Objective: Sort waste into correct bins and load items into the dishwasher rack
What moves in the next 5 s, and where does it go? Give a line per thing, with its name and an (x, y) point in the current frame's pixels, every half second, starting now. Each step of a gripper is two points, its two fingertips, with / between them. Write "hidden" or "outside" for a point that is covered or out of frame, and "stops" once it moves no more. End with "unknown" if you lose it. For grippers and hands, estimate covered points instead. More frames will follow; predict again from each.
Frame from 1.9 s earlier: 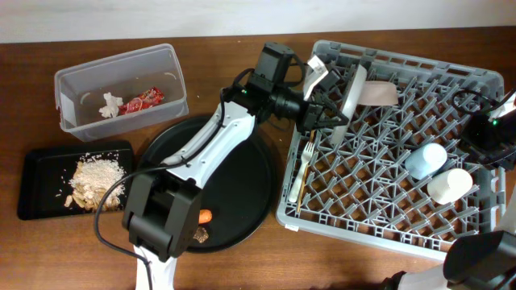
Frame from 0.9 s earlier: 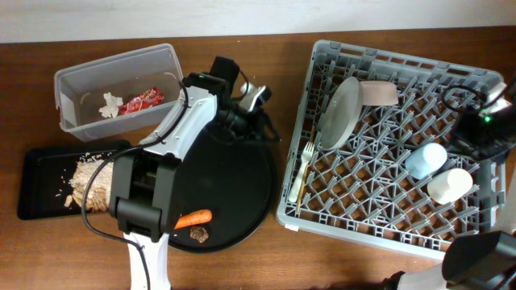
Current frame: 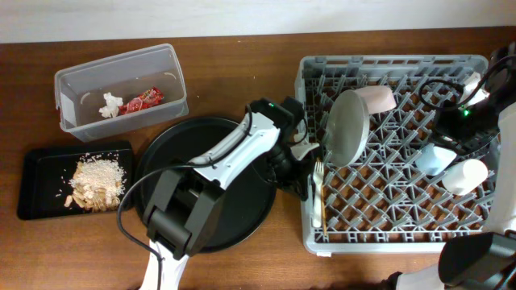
grey plate: (347, 128) (349, 130) (331, 132) (324, 132) stops
orange carrot: (187, 220) (187, 220) (187, 220) (187, 220) (187, 220) (177, 210) (152, 184) (126, 169) (103, 196) stops
brown food scrap: hidden (199, 234) (199, 234) (199, 234) (199, 234) (200, 233) (201, 228) (202, 225) (202, 225) (200, 225) (190, 225)
round black tray: (206, 184) (206, 184) (206, 184) (206, 184) (206, 184) (207, 181) (212, 175) (215, 171) (215, 171) (215, 171) (215, 175)
robot's left gripper: (306, 197)/(307, 197) (242, 164)/(246, 165) (200, 154)/(205, 153) (187, 169)/(196, 168) (163, 220)/(200, 199) (181, 235)/(206, 205) (194, 208)/(199, 201) (111, 169)/(116, 163) (102, 203)/(112, 188) (164, 183)/(182, 171) (185, 222)/(209, 215)
robot's right gripper: (429, 140)/(434, 142) (414, 142)/(414, 142) (342, 139)/(343, 139) (377, 148)/(402, 154) (384, 151)/(414, 160) stops

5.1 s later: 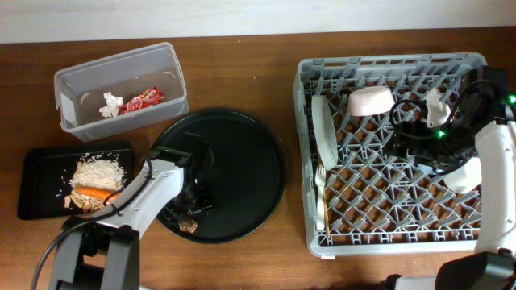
brown food scrap: (188, 226) (186, 223) (186, 217) (158, 191) (99, 177) hidden hidden hidden (118, 164) stops
robot's left gripper: (183, 221)/(207, 214) (173, 223)/(202, 216) (182, 224)/(195, 220) (141, 180)/(149, 175) (70, 190)/(84, 171) (159, 185)/(196, 177) (130, 197)/(176, 195) (125, 203)/(172, 202) stops
robot's right gripper: (384, 150)/(414, 159) (384, 150)/(414, 159) (385, 150)/(414, 159) (385, 150)/(414, 159) (385, 150)/(414, 159) (347, 146)/(384, 145) (367, 173)/(412, 169) (369, 178)/(415, 173) (363, 185)/(410, 173) (344, 184)/(385, 171) (344, 184)/(385, 171)

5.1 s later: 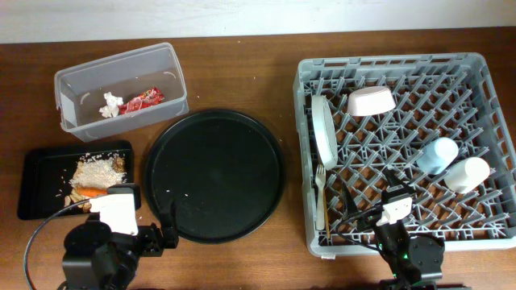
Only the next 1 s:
robot's left gripper: (125, 204)/(173, 202) (127, 194)/(172, 191) (132, 186)/(175, 183)

